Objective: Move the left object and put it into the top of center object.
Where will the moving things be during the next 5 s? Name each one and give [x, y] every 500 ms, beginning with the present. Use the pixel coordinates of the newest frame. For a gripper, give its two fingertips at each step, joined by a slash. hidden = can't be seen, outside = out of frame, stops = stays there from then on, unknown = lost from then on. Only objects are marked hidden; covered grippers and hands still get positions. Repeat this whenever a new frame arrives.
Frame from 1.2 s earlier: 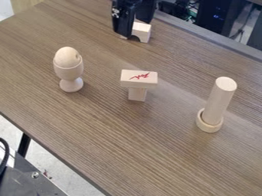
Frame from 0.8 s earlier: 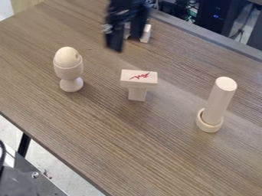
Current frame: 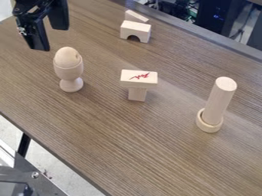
wooden egg cup with ball: [69, 69] [69, 69] [69, 69] [69, 69] [69, 69] [69, 71] [69, 72] [80, 61] [97, 41] [109, 40] [127, 43]
black robot gripper: [41, 49]/[61, 28] [48, 47]/[66, 27] [54, 48]/[70, 28] [56, 53]/[71, 35] [56, 61]/[71, 43] [55, 72]/[69, 53] [55, 78]/[68, 57] [65, 67]/[78, 46] [81, 49]/[95, 27] [93, 48]/[107, 26] [111, 50]/[125, 28]

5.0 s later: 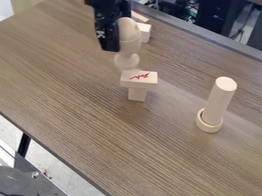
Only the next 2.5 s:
wooden egg cup with ball: [127, 43] [132, 50] [136, 50] [138, 53] [140, 55] [141, 56]
black robot gripper: [111, 50]/[125, 28] [117, 56]/[131, 35] [120, 57]/[134, 36] [123, 59]/[137, 38] [125, 60]/[139, 39] [125, 58]/[140, 36]

